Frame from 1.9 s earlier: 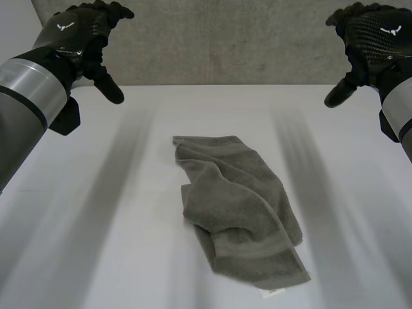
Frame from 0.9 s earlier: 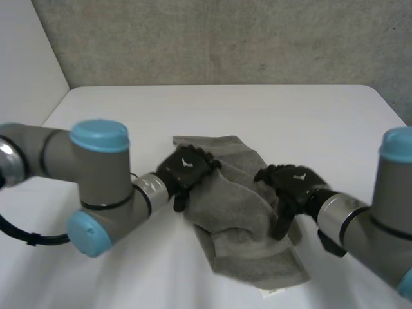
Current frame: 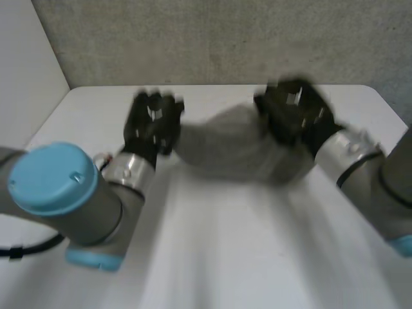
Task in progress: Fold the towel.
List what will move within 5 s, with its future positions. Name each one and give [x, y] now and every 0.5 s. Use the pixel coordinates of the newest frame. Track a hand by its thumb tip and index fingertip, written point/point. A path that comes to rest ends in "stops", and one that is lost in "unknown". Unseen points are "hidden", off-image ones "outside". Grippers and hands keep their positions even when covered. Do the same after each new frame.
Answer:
grey towel: [241, 145] [239, 166] [237, 188] [197, 100] [189, 170] [192, 198] [195, 204] [196, 207] [196, 206] [193, 202] [185, 196]
left robot hand: [166, 151]/[181, 109] [165, 135]/[178, 103] [164, 119]/[174, 97] [130, 75]/[141, 49] [156, 196]/[174, 160] [155, 220]/[179, 183] [143, 208]/[172, 173] [132, 195]/[161, 164] [132, 185]/[152, 168] [118, 168]/[131, 159] [80, 141]/[95, 131]
right robot hand: [277, 137]/[259, 106] [286, 132]/[271, 110] [295, 127]/[283, 114] [292, 87]/[275, 68] [300, 169]/[286, 153] [286, 221]/[267, 196] [265, 258]/[238, 219] [254, 280]/[222, 234] [256, 280]/[223, 234] [253, 280]/[220, 233] [246, 269]/[221, 233]

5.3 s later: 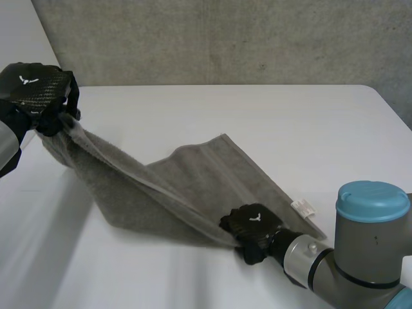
grey towel: [180, 191] [195, 182] [212, 144] [212, 133] [213, 155] [209, 162] [207, 165] [211, 150] [221, 141] [214, 186] [210, 197]
left robot hand: [59, 127]/[77, 117] [72, 120]/[87, 109] [89, 84]/[101, 72] [101, 110]/[113, 97] [102, 144]/[112, 131] [87, 144]/[98, 132] [80, 143]/[91, 131] [75, 135]/[87, 122] [58, 118]/[71, 104] [89, 155]/[99, 144] [89, 167]/[98, 125]
right robot hand: [243, 254]/[229, 232] [277, 187]/[260, 171] [306, 90]/[287, 73] [288, 136]/[270, 117] [292, 195]/[270, 161] [289, 212]/[274, 171] [287, 217]/[276, 185] [312, 163]/[303, 143] [374, 110]/[360, 92] [333, 156]/[318, 144] [330, 148]/[309, 109]

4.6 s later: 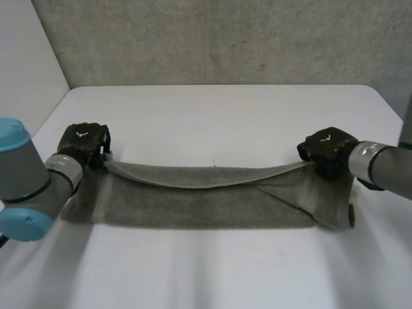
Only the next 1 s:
left robot hand: [98, 165]/[107, 155] [87, 167]/[95, 117] [93, 189]/[108, 145]
right robot hand: [319, 169]/[305, 158] [333, 143]/[310, 97] [345, 195]/[320, 147]

